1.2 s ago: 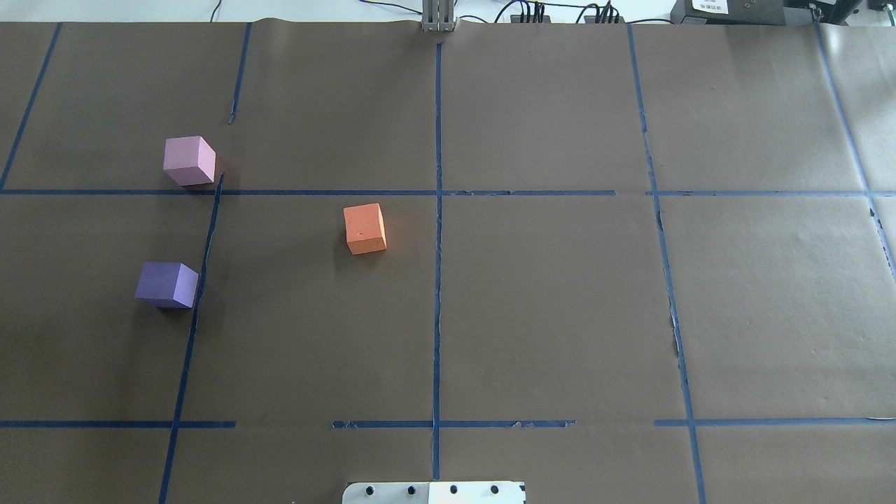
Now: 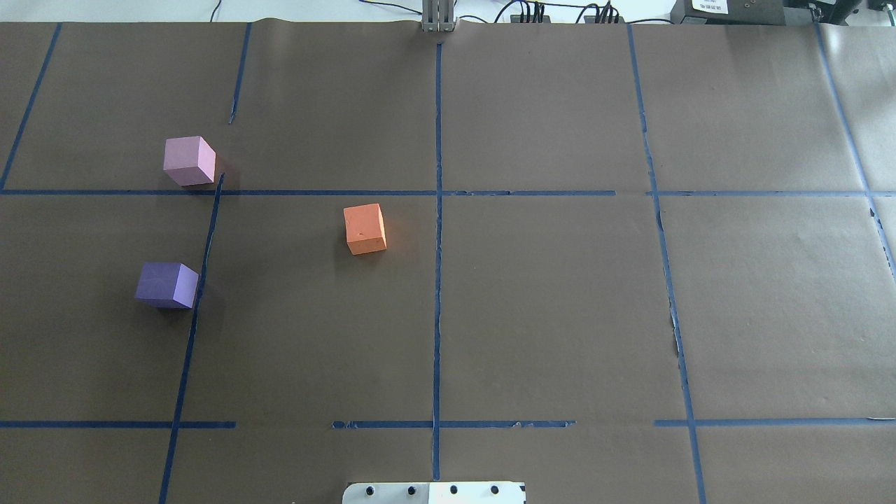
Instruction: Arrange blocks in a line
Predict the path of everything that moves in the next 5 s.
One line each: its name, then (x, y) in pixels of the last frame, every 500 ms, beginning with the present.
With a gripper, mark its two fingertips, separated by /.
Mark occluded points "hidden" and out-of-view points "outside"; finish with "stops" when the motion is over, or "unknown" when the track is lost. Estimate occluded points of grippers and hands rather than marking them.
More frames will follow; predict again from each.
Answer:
orange block: (365, 228) (365, 228) (365, 228) (365, 228) (365, 228) (354, 231) (316, 228) (262, 221) (208, 213) (186, 210) (186, 210)
robot's left gripper: outside (96, 145)/(149, 146) (257, 187)/(309, 179) (329, 206)/(379, 193) (336, 228)/(385, 217) (343, 233)/(379, 225) (265, 221)/(294, 218) (172, 201)/(201, 204) (168, 204)/(198, 207) (140, 186)/(192, 190) outside/(52, 132)

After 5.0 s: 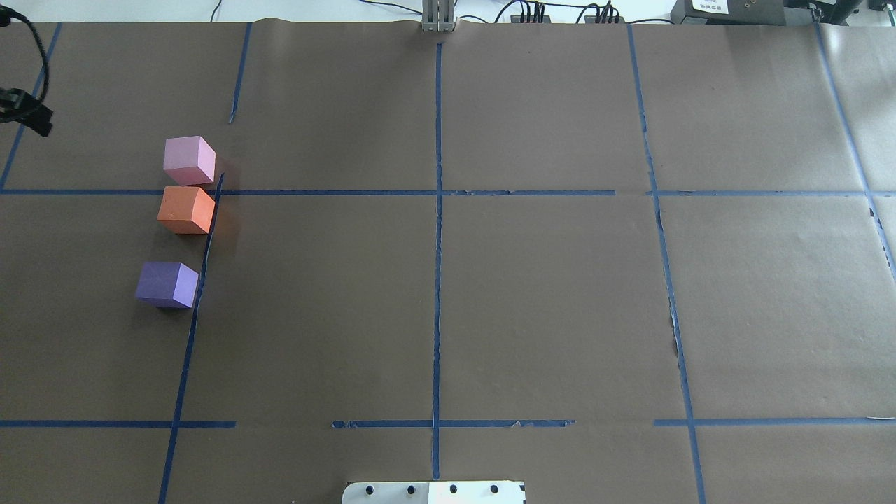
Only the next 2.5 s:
robot's left gripper: outside/(44, 131) outside outside outside stops

